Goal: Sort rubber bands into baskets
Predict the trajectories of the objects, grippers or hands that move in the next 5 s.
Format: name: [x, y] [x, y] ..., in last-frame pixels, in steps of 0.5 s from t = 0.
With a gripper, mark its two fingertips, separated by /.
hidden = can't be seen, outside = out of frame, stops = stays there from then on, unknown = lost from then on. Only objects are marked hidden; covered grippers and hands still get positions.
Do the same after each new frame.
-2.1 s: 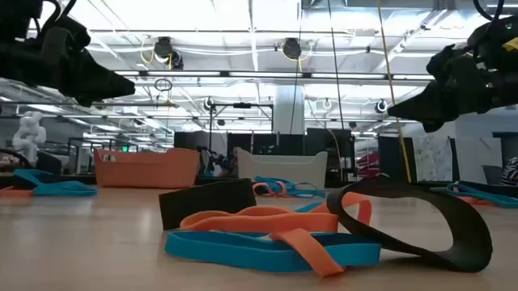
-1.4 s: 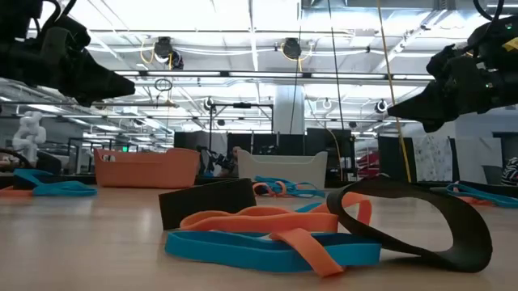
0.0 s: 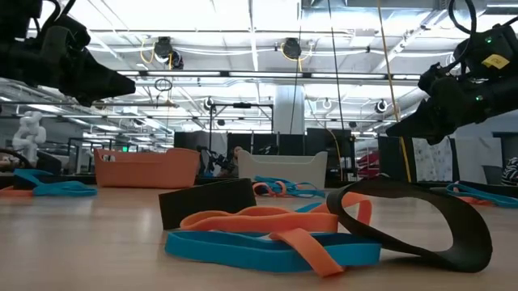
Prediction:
robot's left gripper: [135, 91]/[133, 86] [135, 91]/[133, 86] [135, 91]/[133, 86] [137, 75]/[136, 68] [136, 37]/[134, 27] [152, 11]/[151, 5] [173, 42]/[171, 39] [174, 80]/[171, 79] [177, 89]/[175, 89] stops
robot's right gripper: [385, 134]/[385, 134] [385, 134]/[385, 134] [385, 134]/[385, 134] [383, 128]/[383, 128] [381, 106]/[381, 106] [365, 63]/[365, 63] [312, 74]/[312, 74] [292, 140]/[292, 140] [301, 162]/[300, 160] [301, 179]/[303, 177] [309, 194]/[311, 192]

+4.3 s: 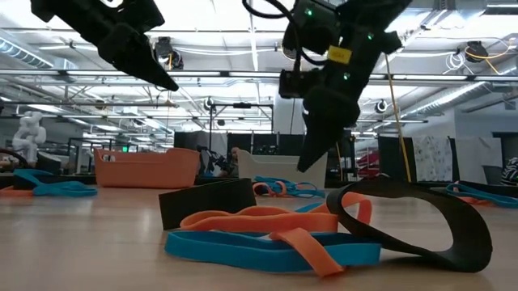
blue rubber band: [288, 187] [288, 187] [288, 187] [282, 160] [273, 123] [276, 122] [278, 132] [279, 145] hidden hidden hidden
robot's left gripper: [177, 89]/[176, 89] [178, 88]/[176, 88] [178, 88]/[176, 88] [178, 88]/[176, 88] [178, 88]/[176, 88] [168, 82]/[170, 87] [167, 85]/[171, 86] [171, 74]/[175, 73] [171, 75]/[175, 74] [180, 64]/[179, 60] [178, 48]/[173, 41]
robot's right gripper: [301, 171]/[303, 169] [306, 188]/[308, 186] [300, 189]/[302, 188] [295, 170]/[295, 170] [277, 110]/[277, 110] [281, 115]/[281, 115] [285, 124]/[285, 124] [281, 140]/[283, 140] [278, 137]/[285, 137] [252, 89]/[254, 104] [333, 28]/[302, 53]

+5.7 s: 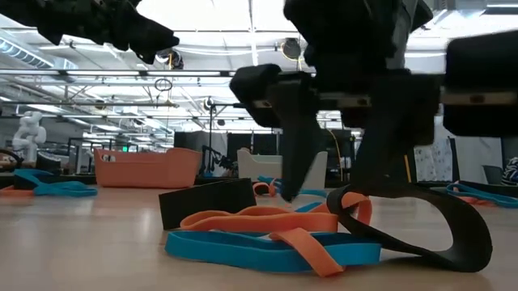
blue rubber band: [285, 215] [285, 212] [285, 210] [270, 196] [272, 119] [267, 112] [271, 126] [278, 141] hidden hidden hidden
wide black rubber band: [207, 204] [207, 204] [207, 204] [205, 201] [176, 204] [169, 205] stops
robot's left gripper: [178, 42]/[171, 35] [180, 48]/[174, 41] [181, 50]/[175, 44] [182, 48]/[176, 42] [182, 48]/[177, 42] [183, 73]/[182, 70] [174, 88]/[175, 88] [170, 90]/[172, 91] [161, 86]/[165, 87] [141, 96]/[145, 96] [140, 97]/[144, 97]
robot's right gripper: [348, 204]/[294, 194] [340, 212]/[287, 200] [326, 205]/[317, 204] [300, 188]/[300, 188] [298, 90]/[298, 90] [265, 98]/[265, 98] [275, 126]/[275, 126] [279, 132]/[279, 132] [277, 132]/[280, 131] [215, 81]/[217, 85] [124, 79]/[130, 82]

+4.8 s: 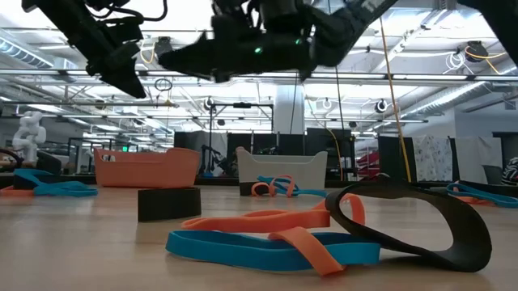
blue rubber band: [66, 189] [66, 189] [66, 189] [66, 189] [74, 183] [116, 150] [174, 152] [232, 153] [290, 154] hidden hidden
robot's left gripper: [140, 97]/[144, 97] [144, 92]/[149, 92] [173, 75]/[176, 73] [171, 65]/[172, 60] [172, 68]/[172, 63] [170, 94]/[172, 91] [172, 131]/[174, 128] [183, 136]/[185, 132] [198, 116]/[199, 110] stops
robot's right gripper: [158, 63]/[161, 66] [77, 128]/[86, 129] [42, 174]/[53, 173] [52, 186]/[65, 186] [68, 199]/[70, 199] [108, 137]/[108, 137] [208, 81]/[208, 81] [267, 143]/[267, 143] [280, 155]/[280, 155] [285, 153]/[288, 155] [332, 121]/[335, 122]

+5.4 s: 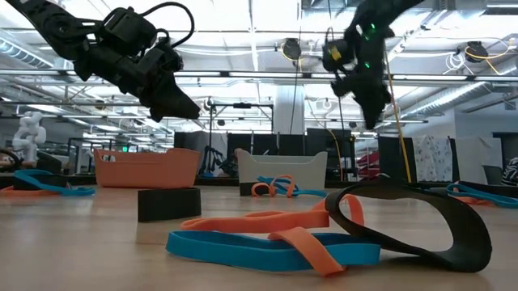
blue rubber band: hidden hidden hidden hidden [419, 143] [316, 131] hidden hidden hidden hidden hidden
robot's left gripper: [198, 116]/[198, 111] [198, 116]/[198, 111] [197, 117]/[197, 112] [197, 117]/[197, 112] [197, 117]/[197, 112] [181, 127]/[182, 126] [164, 113]/[167, 114] [165, 112]/[168, 113] [167, 114]/[169, 112] [152, 96]/[153, 90] [128, 109]/[132, 106]
robot's right gripper: [371, 133]/[373, 134] [404, 179]/[405, 179] [423, 195]/[423, 193] [426, 192]/[426, 191] [417, 143]/[417, 143] [311, 131]/[311, 131] [288, 141]/[289, 141] [285, 141]/[290, 142] [252, 117]/[254, 121] [149, 13]/[153, 19] outside/[11, 87]

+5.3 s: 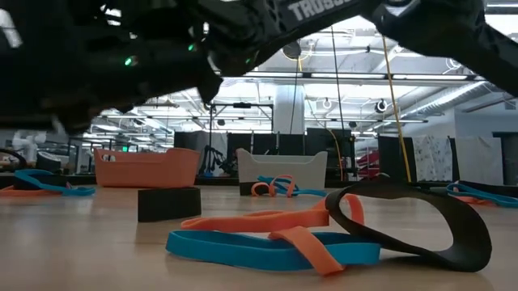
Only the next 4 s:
blue rubber band: hidden hidden hidden hidden hidden hidden hidden [210, 89] [256, 116]
robot's left gripper: [125, 113]/[130, 111] [119, 122]/[123, 120] [119, 121]/[122, 119] [119, 121]/[122, 119] [119, 121]/[122, 119] [119, 121]/[122, 119] [119, 121]/[122, 119] [140, 127]/[142, 124] [149, 123]/[154, 123]
robot's right gripper: outside outside outside outside outside outside [47, 34]/[47, 34] [220, 84]/[220, 84] [265, 115]/[265, 115]

